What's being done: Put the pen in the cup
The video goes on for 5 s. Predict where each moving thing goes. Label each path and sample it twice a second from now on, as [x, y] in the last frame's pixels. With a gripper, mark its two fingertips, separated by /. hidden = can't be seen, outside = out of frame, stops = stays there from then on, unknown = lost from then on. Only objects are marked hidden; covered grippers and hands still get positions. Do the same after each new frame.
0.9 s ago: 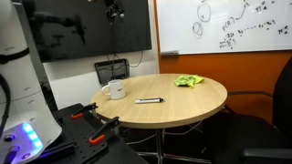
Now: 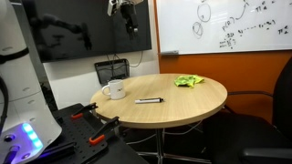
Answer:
white and black marker pen: [150, 101] [150, 101] [150, 101] [150, 101] [150, 101] [150, 101] [150, 101] [148, 100] [140, 85] [132, 80] [125, 74]
gripper: [137, 37]/[133, 40] [151, 62]/[151, 62] [150, 82]/[153, 80] [150, 82]/[153, 80] [150, 89]/[152, 84] [150, 101]/[150, 96] [154, 103]/[154, 101] [151, 102]/[152, 101] [141, 86]/[143, 86] [129, 73]/[132, 74] [125, 70]/[128, 72]

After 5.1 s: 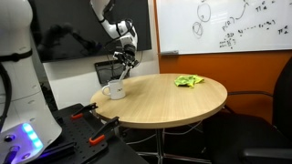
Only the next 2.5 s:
white and black marker pen: [124, 74] [120, 72] [119, 73] [118, 81] [116, 88] [116, 88]
gripper: [125, 70]/[129, 71] [121, 66]/[125, 68] [120, 68]/[123, 70] [120, 76]/[123, 77] [116, 68]/[124, 73] [116, 56]/[124, 64]

